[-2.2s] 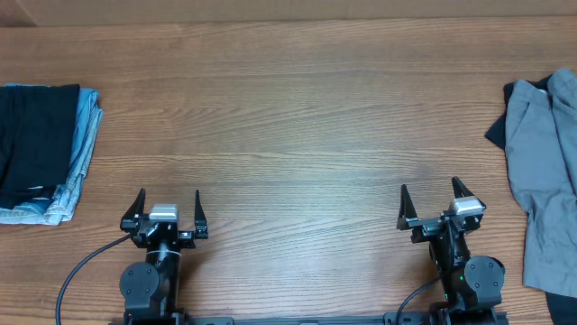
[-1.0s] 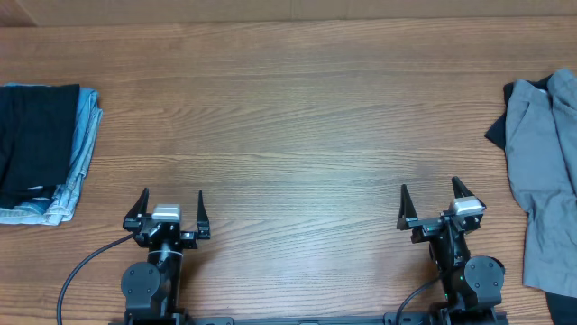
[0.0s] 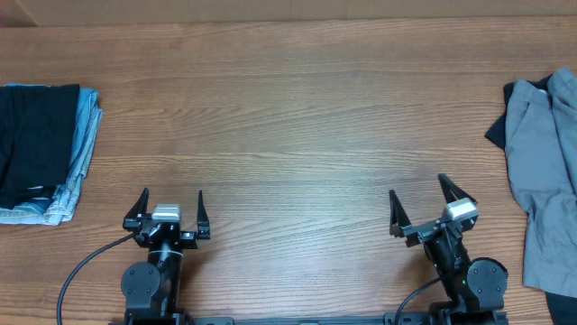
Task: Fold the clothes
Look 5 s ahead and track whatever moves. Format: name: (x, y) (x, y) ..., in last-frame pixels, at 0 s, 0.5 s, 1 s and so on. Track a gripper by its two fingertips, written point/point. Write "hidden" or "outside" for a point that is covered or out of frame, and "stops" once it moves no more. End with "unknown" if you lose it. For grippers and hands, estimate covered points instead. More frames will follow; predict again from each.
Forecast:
grey shorts: (550, 178) (550, 178) (550, 178) (550, 178) (550, 178) (551, 180) (552, 183) (513, 161) (435, 152) (376, 150) (353, 152)
robot's right gripper: (393, 193)/(439, 176) (463, 171)/(525, 164) (527, 42)/outside (544, 68)/outside (504, 68)/(531, 81) (505, 82)/(528, 93) (529, 87)/(529, 87) (524, 10)/(524, 10) (324, 30)/(324, 30) (233, 113)/(233, 113) (190, 142)/(215, 112)

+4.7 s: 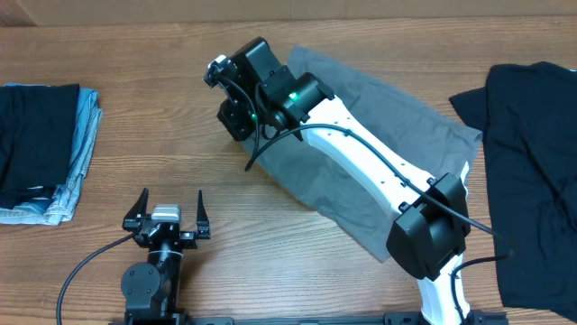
grey shorts: (359, 149) (349, 154) (340, 159) (335, 162) (335, 162) (335, 162) (335, 158) (340, 156) stops
robot's right gripper: (219, 120)/(220, 119) (201, 132)/(230, 104) (403, 99)/(450, 110) (408, 135)/(424, 137) (451, 127)/(482, 144) (437, 141)/(460, 154) (448, 113)/(448, 113) (459, 77)/(464, 80) (449, 48)/(490, 64) (397, 137)/(436, 156) (457, 105)/(457, 105)

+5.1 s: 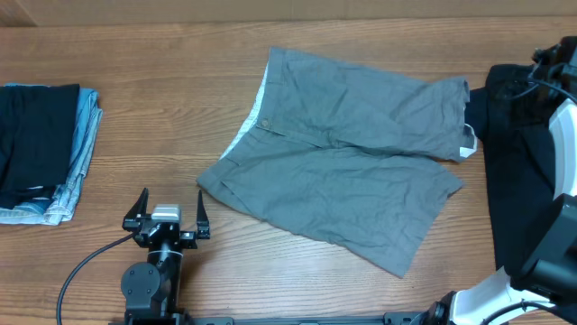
grey shorts: (342, 155) (342, 155) (342, 155) (342, 155) (342, 155) (342, 155) (342, 155) (342, 155) (342, 155) (345, 153) (319, 135)
robot's left gripper: (148, 191)/(198, 193) (148, 191)/(198, 193) (148, 191)/(198, 193) (148, 191)/(198, 193) (148, 191)/(198, 193) (164, 166)/(217, 184) (249, 72)/(279, 90) (266, 80)/(278, 89) (269, 91)/(273, 92) (268, 65)/(268, 66) (234, 57)/(234, 57)
robot's right gripper: (496, 97)/(496, 97) (489, 104)/(489, 104) (485, 120)/(485, 120) (525, 119)/(525, 119) (480, 81)/(492, 90) (420, 116)/(434, 125) (426, 120)/(443, 130) (431, 123)/(449, 132) (432, 123)/(449, 132) (457, 110)/(472, 117) (428, 137)/(443, 143)

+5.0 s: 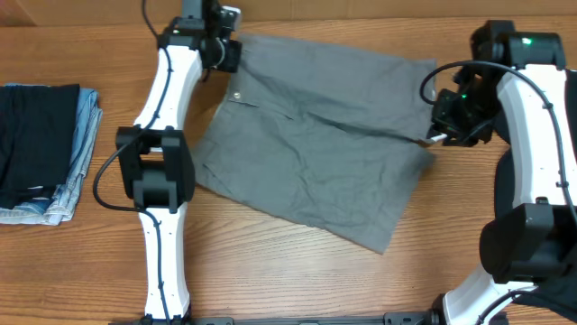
grey shorts: (319, 135) (302, 128) (289, 123) (291, 123) (291, 123) (293, 123) (299, 122) (306, 121) (302, 121) stops
robot's left gripper: (234, 57)/(234, 57) (194, 64)/(194, 64) (194, 65)/(195, 65) (193, 79)/(193, 78) (197, 137)/(211, 133) (212, 155)/(226, 152) (227, 155)/(237, 153) (223, 143)/(235, 141) (195, 124)/(219, 121) (211, 123)/(216, 123) (199, 127)/(201, 127)
robot's right gripper: (428, 137)/(443, 143) (376, 162)/(376, 162) (385, 165)/(385, 166) (407, 156)/(407, 156) (374, 147)/(400, 149) (376, 157)/(398, 159) (392, 145)/(392, 145) (382, 159)/(382, 159) stops

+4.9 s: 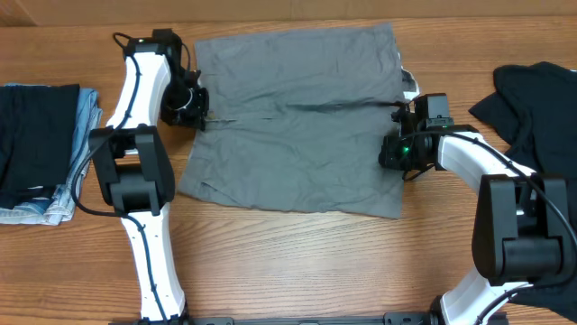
robot's left gripper: (203, 128)/(203, 128) (181, 97)/(218, 90) (230, 73)/(255, 73) (231, 99)/(251, 97) (224, 100)/(245, 100) (164, 50)/(212, 45) (155, 145)/(204, 135) (165, 192)/(203, 173) (167, 189)/(201, 173) (186, 187)/(193, 183) (191, 184)/(196, 181)
robot's right gripper: (381, 159)/(383, 159) (379, 117)/(408, 121) (396, 67)/(396, 67) (381, 92)/(381, 92) (392, 109)/(392, 109) (417, 68)/(462, 80) (403, 173)/(446, 192) (376, 188)/(415, 202) (377, 197)/(415, 211) (375, 198)/(412, 212) (374, 200)/(395, 212)

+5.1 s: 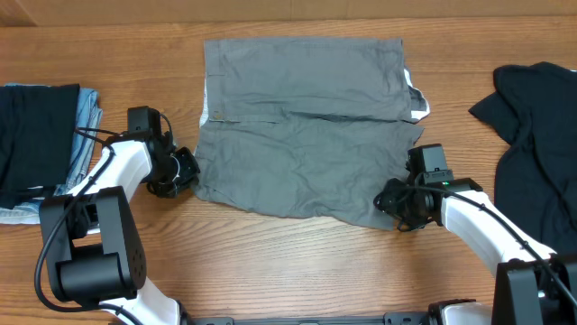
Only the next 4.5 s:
grey shorts: (307, 130) (306, 127) (305, 112) (307, 96) (309, 91) (312, 82) (313, 80) stops
robot's left gripper: (193, 184)/(197, 181) (191, 171)/(191, 171) (185, 145)/(185, 145) (187, 95)/(188, 94) (199, 93)/(199, 92) (205, 70)/(205, 70) (206, 61)/(207, 60) (208, 62)/(212, 60) (190, 72)/(223, 59) (240, 22)/(255, 21)
robot's right gripper: (375, 203)/(392, 213) (385, 195)/(386, 195) (402, 167)/(402, 167) (407, 138)/(407, 138) (406, 125)/(406, 125) (418, 96)/(418, 96) (413, 79)/(413, 79) (408, 80)/(408, 80) (403, 59)/(423, 76) (368, 64)/(400, 67)

